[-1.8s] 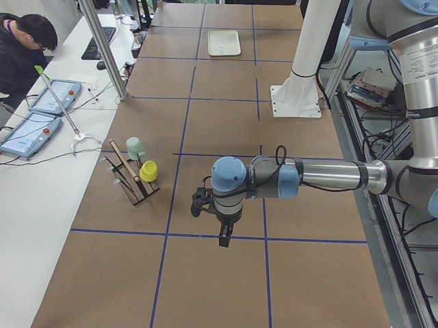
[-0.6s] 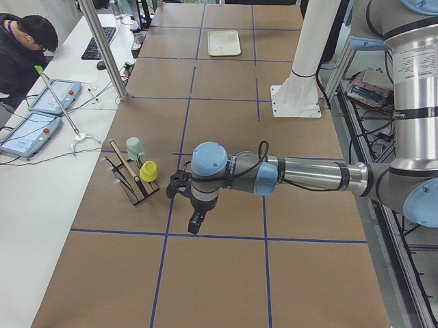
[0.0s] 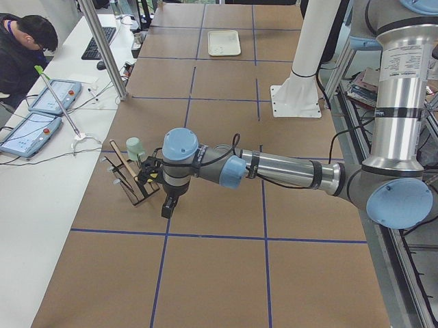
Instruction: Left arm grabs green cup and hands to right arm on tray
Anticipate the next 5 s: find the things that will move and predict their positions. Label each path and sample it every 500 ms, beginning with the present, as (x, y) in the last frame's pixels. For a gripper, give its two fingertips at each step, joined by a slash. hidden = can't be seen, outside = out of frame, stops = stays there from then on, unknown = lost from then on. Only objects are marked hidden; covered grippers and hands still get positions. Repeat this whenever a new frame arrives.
pale green cup: (135, 148) (135, 148) (135, 148) (135, 148) (135, 148) (135, 148) (138, 143) (144, 132) (151, 121) (165, 114) (182, 108)
robot's left gripper: (168, 213)/(178, 191) (152, 164)/(159, 145) (142, 143)/(149, 128) (126, 149)/(134, 136) (128, 149)/(135, 136) (132, 152)/(138, 139) (132, 150)/(136, 141) (131, 133)/(136, 123) (145, 116)/(149, 106) (164, 123)/(166, 111) (184, 117)/(183, 104)
robot's right gripper: (235, 3)/outside (235, 3)/outside (233, 3)/outside (233, 3)/outside (233, 3)/outside (233, 3)/outside (233, 3)/outside (233, 3)/outside (233, 3)/outside (227, 9)/(225, 4) (224, 21)/(223, 19)

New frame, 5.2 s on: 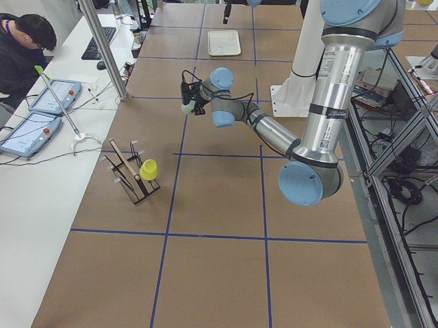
pale green cup: (189, 106) (211, 86) (225, 71) (237, 59) (239, 59) (241, 58) stops
robot's left gripper: (192, 112)/(190, 99) (213, 92)/(209, 79) (226, 73)/(222, 61) (238, 67)/(235, 56) (241, 66)/(238, 54) stops
robot's right gripper: (225, 24)/(224, 24) (231, 32)/(231, 38) (236, 33)/(235, 45) (241, 34)/(240, 50) (242, 36)/(241, 53) (241, 37)/(240, 53) (239, 37)/(238, 54) (237, 42)/(237, 55) (238, 46)/(238, 55) (240, 48)/(240, 57) (241, 51)/(241, 53)

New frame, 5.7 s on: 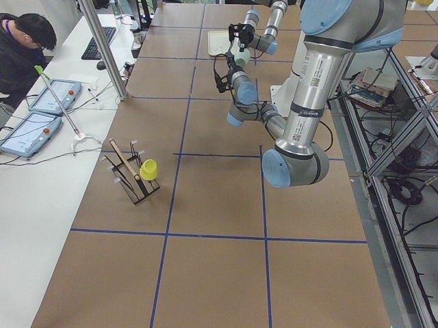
pale green cup: (242, 58) (235, 61) (229, 53) (223, 44) (218, 36) hidden hidden (220, 32) (220, 33) (221, 35) (221, 37)
robot's left gripper: (231, 71)/(227, 55) (211, 87)/(206, 70) (195, 110)/(192, 92) (202, 126)/(203, 112) (200, 153)/(206, 141) (205, 203)/(212, 184) (233, 235)/(236, 210) stops
robot's right gripper: (241, 51)/(241, 52) (235, 54)/(235, 55) (215, 61)/(216, 61) (215, 57)/(215, 56) (219, 36)/(219, 36) (221, 21)/(220, 21) (220, 22)/(220, 21) (219, 32)/(219, 31) (223, 39)/(223, 38) (225, 41)/(224, 37) (226, 29)/(224, 22)

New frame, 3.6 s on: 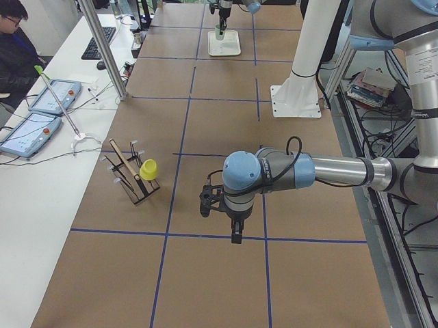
robot's left gripper: (236, 238)/(238, 212) (236, 238)/(238, 211) (236, 237)/(238, 211) (235, 237)/(237, 211) (234, 241)/(236, 215) (236, 253)/(238, 226) (234, 253)/(237, 226) (231, 250)/(235, 223) (232, 244)/(236, 219) stops
robot's right gripper: (221, 34)/(221, 34) (223, 40)/(223, 39) (226, 39)/(224, 34) (226, 25)/(223, 18) (232, 8)/(228, 2) (237, 1)/outside stops

